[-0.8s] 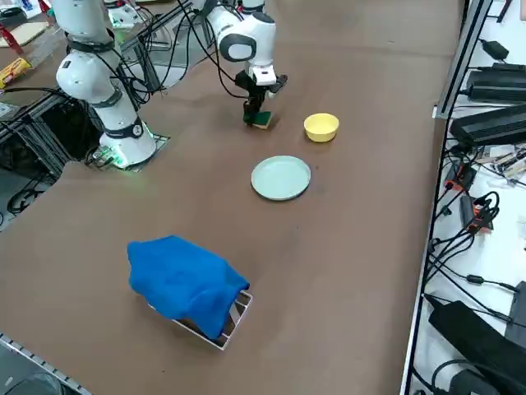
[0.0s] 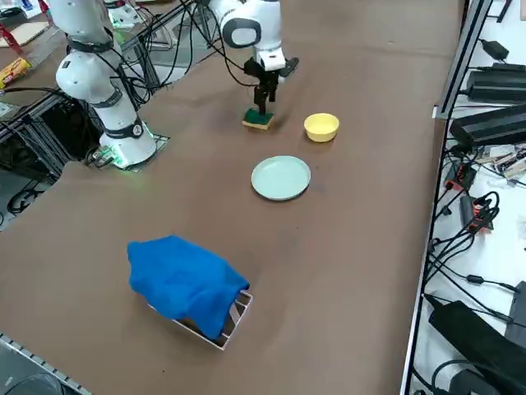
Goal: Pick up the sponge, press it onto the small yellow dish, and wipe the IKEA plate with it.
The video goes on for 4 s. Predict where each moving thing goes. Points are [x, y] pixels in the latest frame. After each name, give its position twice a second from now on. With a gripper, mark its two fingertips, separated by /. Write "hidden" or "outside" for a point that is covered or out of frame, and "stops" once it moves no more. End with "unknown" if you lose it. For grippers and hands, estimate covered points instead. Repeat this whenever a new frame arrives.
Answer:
gripper: [262, 114]/[273, 102] [276, 94]/[289, 81] [289, 76]/[307, 62] [290, 71]/[312, 55] [273, 80]/[299, 61] [255, 63]/[281, 43] [249, 73]/[272, 54] [250, 66]/[272, 48] [255, 59]/[277, 41]

